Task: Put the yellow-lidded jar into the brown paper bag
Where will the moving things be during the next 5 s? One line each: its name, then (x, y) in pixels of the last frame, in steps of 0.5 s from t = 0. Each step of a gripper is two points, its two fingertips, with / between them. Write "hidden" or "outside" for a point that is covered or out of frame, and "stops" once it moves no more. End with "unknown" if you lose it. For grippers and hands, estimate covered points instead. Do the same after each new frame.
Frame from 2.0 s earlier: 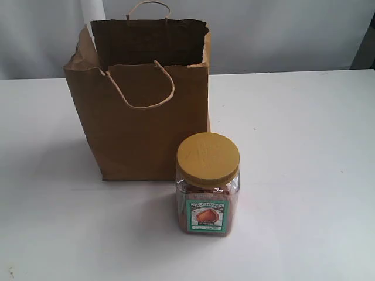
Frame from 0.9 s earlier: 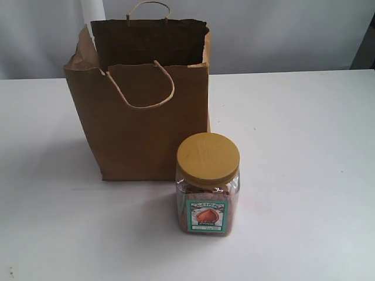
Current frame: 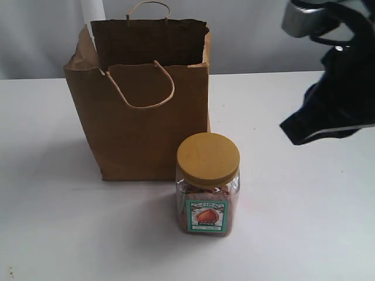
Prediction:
robot's right gripper: (296, 134)/(296, 134) (212, 145)/(212, 145) (188, 154)/(227, 135) (177, 150)/(236, 120) (184, 146)/(237, 113) (176, 165)/(227, 134) (178, 164)/(229, 132) (182, 166)/(233, 134) (186, 172)/(237, 140) (181, 181)/(231, 149) (184, 181)/(230, 152)

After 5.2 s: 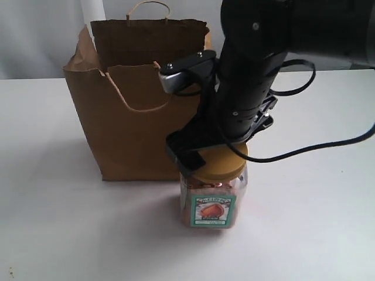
yellow-lidded clear jar: (214, 179) (227, 130) (230, 57) (205, 2) (167, 2) (131, 3) (129, 11) (138, 35) hidden hidden hidden
robot's right gripper: (185, 171)/(233, 142) (206, 144)/(262, 112) outside outside outside outside outside (99, 3)/outside (109, 58)/(158, 37) (118, 90)/(163, 69) (122, 104)/(165, 82)

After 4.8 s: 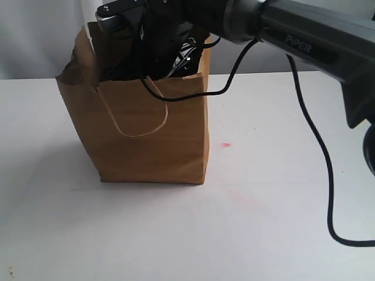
robot's right gripper: (120, 100)/(163, 78) (125, 110)/(168, 87) (125, 110)/(168, 87) (125, 110)/(168, 87) (123, 110)/(168, 86) (122, 110)/(168, 85) (121, 107)/(168, 83) (107, 37)/(168, 15) outside (266, 127)/(266, 127) (264, 175)/(264, 175)

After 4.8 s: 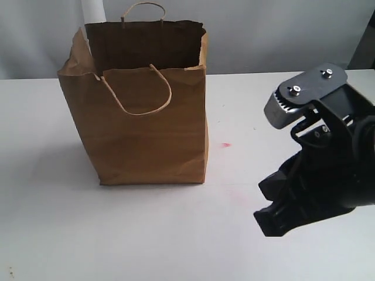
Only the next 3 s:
robot's right gripper: (268, 186)/(268, 186) (251, 128)/(251, 128) (367, 111)/(367, 111) outside outside stops

